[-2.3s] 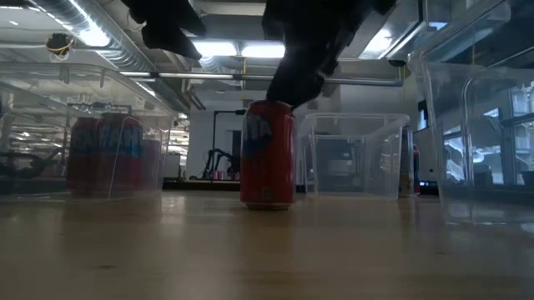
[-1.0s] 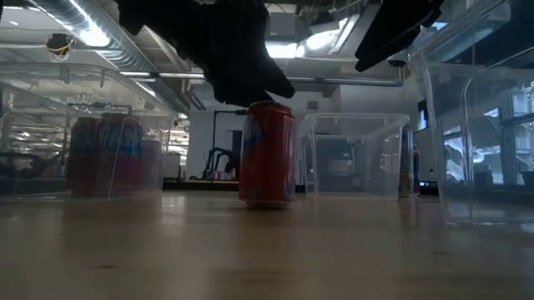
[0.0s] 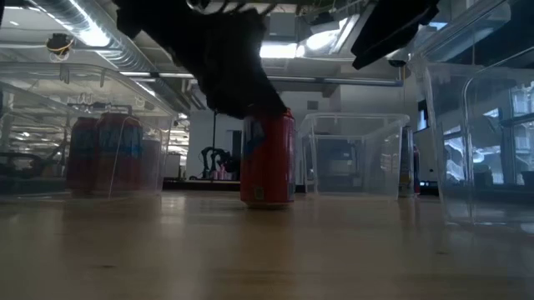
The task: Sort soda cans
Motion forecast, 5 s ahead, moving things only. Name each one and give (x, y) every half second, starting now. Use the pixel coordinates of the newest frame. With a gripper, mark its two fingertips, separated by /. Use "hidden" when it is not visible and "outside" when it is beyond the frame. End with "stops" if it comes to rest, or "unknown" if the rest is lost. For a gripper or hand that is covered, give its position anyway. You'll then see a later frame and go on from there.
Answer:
red Fanta can: (268, 155) (270, 155) (227, 57) (152, 50) (100, 73) (94, 118) (97, 134) (98, 136) (96, 145) (82, 148) (69, 148)
robot's left gripper: (268, 130)/(280, 118) (270, 137)/(281, 128) (228, 47)/(232, 22) (148, 32)/(150, 5) (115, 73)/(118, 55) (109, 111)/(115, 98) (111, 128)/(114, 115) (111, 128)/(115, 115) (111, 129)/(114, 115) (111, 128)/(114, 113) (143, 63)/(137, 26)
robot's right gripper: (353, 56)/(355, 69) (352, 54)/(354, 68) (350, 54)/(353, 67) (348, 53)/(352, 66) (345, 53)/(351, 64) (341, 50)/(349, 62) (341, 50)/(349, 62) (340, 62)/(347, 70) (337, 61)/(344, 70) (338, 61)/(344, 70) outside/(408, 33)

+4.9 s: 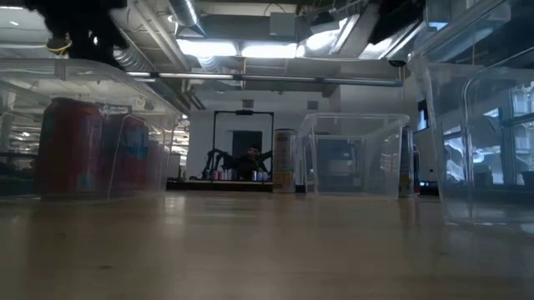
robot's left gripper: (133, 78)/(128, 47) (172, 32)/outside (192, 29)/outside (198, 26)/outside (200, 31)/outside stops
robot's right gripper: (386, 15)/(376, 44) outside outside outside outside stops

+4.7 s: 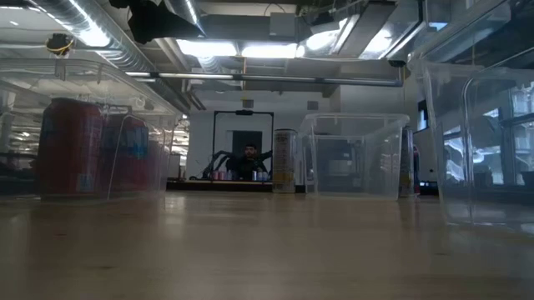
red Fanta can: hidden hidden hidden hidden hidden hidden (303, 53) (269, 133) (249, 147) (243, 149) (237, 151)
robot's left gripper: (199, 32)/outside (199, 32)/outside (199, 32)/outside (199, 32)/outside (199, 32)/outside (198, 33)/outside (201, 58)/(205, 17) (187, 92)/(193, 63) (176, 98)/(181, 71) (142, 71)/(144, 49) (120, 78)/(119, 64)
robot's right gripper: outside outside outside outside outside outside (305, 47)/(305, 59) (263, 127)/(263, 131) (245, 132)/(249, 136) (275, 43)/(271, 63) (311, 83)/(296, 88)

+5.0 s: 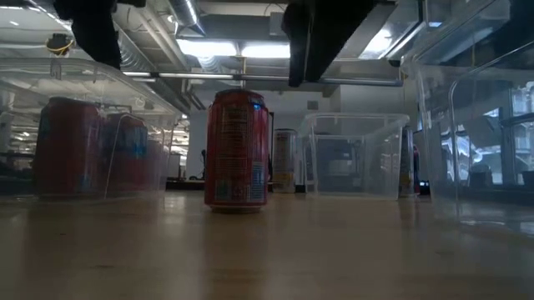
red Fanta can: (67, 148) (67, 148) (67, 148) (67, 148) (72, 148) (81, 148) (87, 148) (87, 148) (86, 148) (84, 147) (81, 145)
red Fanta can: (237, 151) (237, 151) (237, 151) (237, 151) (258, 105) (234, 51) (167, 2) (131, 13) (111, 58) (104, 89) (107, 124)
red Fanta can: (123, 154) (123, 154) (123, 154) (123, 154) (125, 154) (129, 155) (132, 155) (132, 155) (132, 155) (133, 155) (137, 155)
robot's left gripper: (120, 78)/(119, 64) (91, 73)/(86, 52) (71, 71)/(61, 48) (85, 84)/(74, 64) (124, 99)/(118, 80) (165, 84)/(158, 52) (108, 45)/(107, 7) (51, 65)/(64, 50) (38, 79)/(49, 69) (18, 92)/(29, 86) (22, 92)/(32, 86)
robot's right gripper: (311, 83)/(296, 88) (227, 79)/(240, 98) (223, 119)/(240, 130) (230, 122)/(241, 130) (251, 76)/(259, 88) (251, 37)/(260, 52) outside outside/(152, 10) (107, 35)/(132, 54) (104, 62)/(129, 79) (109, 88)/(133, 100)

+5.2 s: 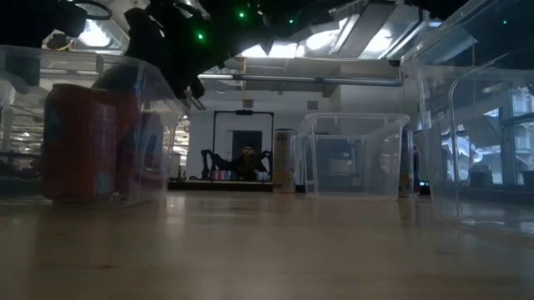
red Fanta can: (108, 137) (113, 150) (113, 150) (113, 150) (113, 150) (113, 150) (111, 152) (110, 154) (108, 157) stops
robot's left gripper: (23, 92)/(32, 86) (27, 92)/(35, 85) (28, 92)/(36, 85) (36, 92)/(43, 84) (115, 72)/(126, 53) (122, 101)/(138, 98) (115, 104)/(130, 105) (114, 91)/(126, 89) (98, 35)/outside (61, 46)/outside (32, 73)/outside
robot's right gripper: (109, 91)/(134, 102) (106, 92)/(140, 107) (111, 84)/(138, 97) (145, 87)/(159, 90) (190, 54)/(198, 55) (249, 54)/(255, 52) (248, 55)/(254, 53) (249, 56)/(254, 54) (264, 55)/(267, 54) (269, 37)/(272, 39) (274, 31)/(276, 33)

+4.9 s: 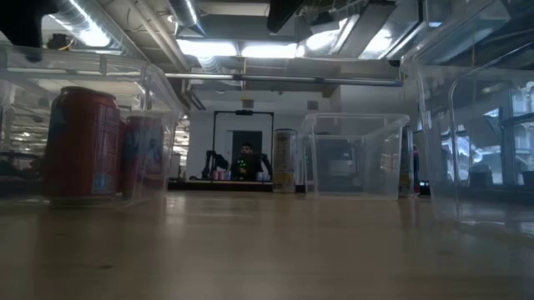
red Fanta can: (81, 146) (81, 146) (117, 149) (154, 153) (183, 156) stops
red Fanta can: (142, 156) (142, 156) (166, 158) (190, 160) (209, 162) stops
clear plastic bin: (88, 128) (88, 128) (120, 134) (152, 140) (177, 145) stops
robot's left gripper: (37, 62)/outside (31, 85)/(26, 84) (103, 100)/(100, 100) (155, 111)/(153, 112) (147, 81)/(139, 79) (150, 55)/(145, 50) (160, 49)/(159, 44) (166, 45)/(166, 39) stops
robot's right gripper: (274, 31)/(276, 33) (275, 32)/(277, 33) (276, 32)/(278, 33) (281, 34)/(281, 35) (298, 29)/(297, 29) (343, 46)/(347, 45) (382, 85)/(391, 83) (393, 113)/(407, 111) (390, 123)/(418, 119) (386, 125)/(414, 122) (390, 151)/(420, 149)

